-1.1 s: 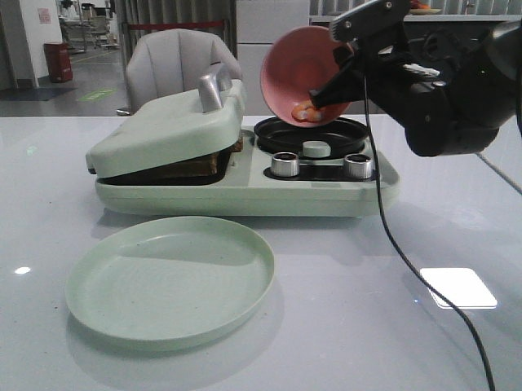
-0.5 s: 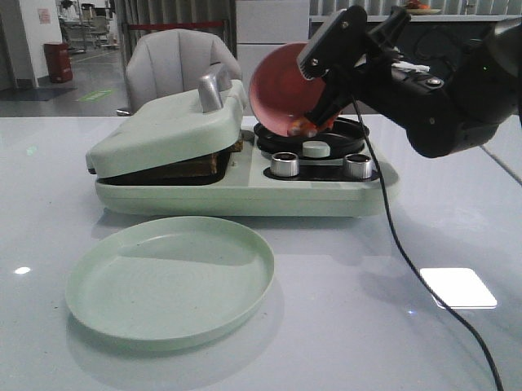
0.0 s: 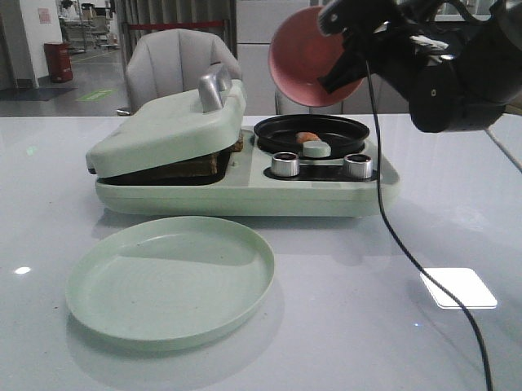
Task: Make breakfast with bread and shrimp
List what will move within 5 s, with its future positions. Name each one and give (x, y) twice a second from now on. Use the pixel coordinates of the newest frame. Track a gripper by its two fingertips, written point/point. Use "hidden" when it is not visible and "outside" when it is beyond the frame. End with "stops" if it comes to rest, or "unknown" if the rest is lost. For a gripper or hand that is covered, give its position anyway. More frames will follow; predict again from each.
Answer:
pink bowl: (316, 57) (346, 27) (449, 7) (485, 93) (474, 195) (473, 203) stops
robot's right gripper: (347, 28)/(359, 18) (386, 22)/(400, 24) outside outside outside (506, 185)/outside (477, 8)/(520, 13) outside outside outside outside

